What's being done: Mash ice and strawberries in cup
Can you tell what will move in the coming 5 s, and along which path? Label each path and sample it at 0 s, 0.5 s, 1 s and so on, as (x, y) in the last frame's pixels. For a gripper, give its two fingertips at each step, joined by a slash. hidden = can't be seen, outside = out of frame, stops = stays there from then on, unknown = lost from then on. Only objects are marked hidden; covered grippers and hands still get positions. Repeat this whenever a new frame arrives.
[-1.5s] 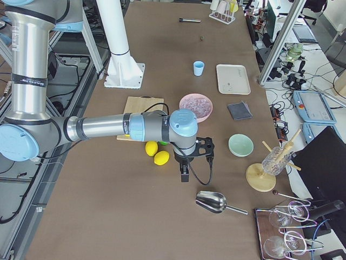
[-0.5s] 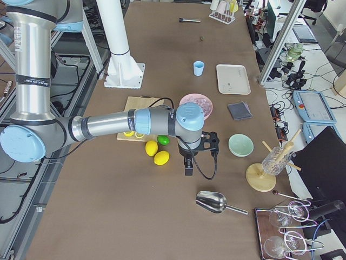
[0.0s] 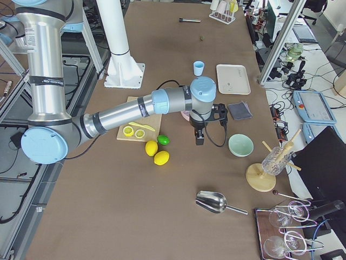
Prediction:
clear ice cube: hidden hidden hidden (184, 111) (184, 111) (184, 111) (184, 111) (184, 111) (184, 111) (184, 110) (191, 94)
robot's right gripper: (196, 124)/(198, 142) (198, 102)/(201, 116) (194, 95)/(197, 107) (189, 98)/(192, 108) (187, 101)/(189, 110) (185, 104)/(187, 111) (184, 105)/(185, 112) (183, 106)/(184, 112) (182, 108)/(183, 112) (183, 109)/(184, 111) (187, 101)/(188, 103)

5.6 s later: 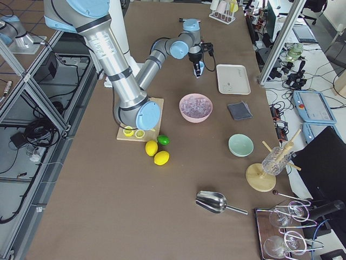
clear ice cube: (198, 76) (200, 62) hidden hidden hidden hidden hidden hidden hidden hidden hidden
robot's right gripper: (197, 73)/(198, 76) (201, 59)/(201, 61) (200, 58)/(200, 61) (199, 56)/(199, 62) (197, 59)/(198, 69) (198, 79)/(200, 90) (197, 92)/(199, 102) (198, 101)/(200, 110) (199, 103)/(200, 111) (200, 103)/(202, 111) (200, 105)/(202, 112)

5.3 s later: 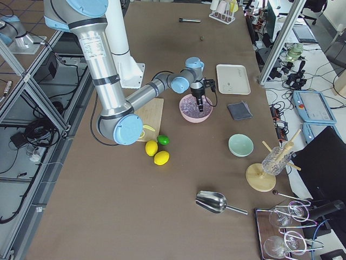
clear ice cube: (201, 112) (202, 102) (203, 93) (201, 77) (198, 60) hidden hidden hidden hidden hidden hidden
robot's right gripper: (200, 107)/(201, 111) (201, 106)/(201, 109) (203, 91)/(204, 94) (205, 68)/(205, 71) (199, 55)/(199, 58) (198, 57)/(198, 59) (199, 60)/(199, 63) (198, 60)/(198, 69) (196, 76)/(198, 85) (194, 96)/(197, 105) (193, 104)/(196, 112)

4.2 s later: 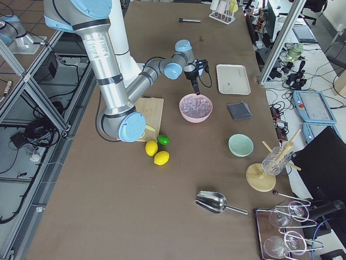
robot's right gripper: (196, 85)/(198, 94) (193, 101)/(196, 110) (195, 105)/(197, 112) (200, 104)/(201, 111) (201, 106)/(202, 112) (200, 109)/(201, 113) (200, 108)/(201, 109) (201, 101)/(201, 101) (199, 96)/(199, 101) (196, 99)/(194, 108) (189, 101)/(187, 108)

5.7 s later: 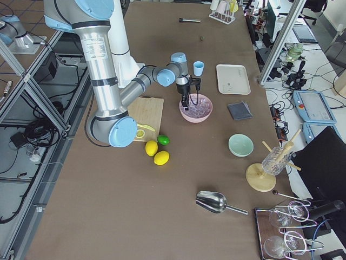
clear ice cube: (187, 110) (192, 98) (197, 87) (201, 71) (199, 65) hidden hidden hidden hidden hidden hidden
robot's right gripper: (188, 106)/(187, 110) (188, 107)/(188, 110) (195, 96)/(194, 99) (202, 69)/(201, 72) (199, 61)/(198, 64) (199, 59)/(198, 64) (202, 55)/(201, 65) (210, 66)/(212, 77) (223, 99)/(227, 113) (216, 138)/(221, 156) (209, 157)/(213, 176)

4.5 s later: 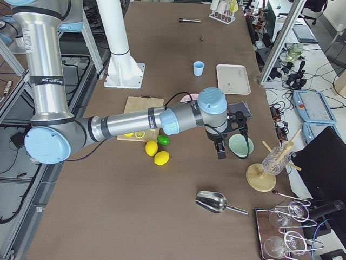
small strawberry: (202, 38) (202, 38) (202, 38) (202, 38) (202, 38) (202, 38) (202, 38) (202, 38) (202, 38) (206, 40) (208, 45)
robot's left gripper: outside outside outside/(199, 3) (197, 9)/(195, 14) (194, 20)/(192, 24) (200, 27)/(197, 32) (203, 32)/(200, 37) (203, 35)/(200, 40) (202, 38)/(201, 40) (206, 37)/(204, 39) (208, 44)/(208, 46)
robot's right gripper: (217, 137)/(221, 155) (209, 157)/(213, 176) (198, 163)/(201, 182) (192, 162)/(194, 182) (191, 162)/(193, 181) (190, 161)/(191, 181) (187, 162)/(189, 182) stops

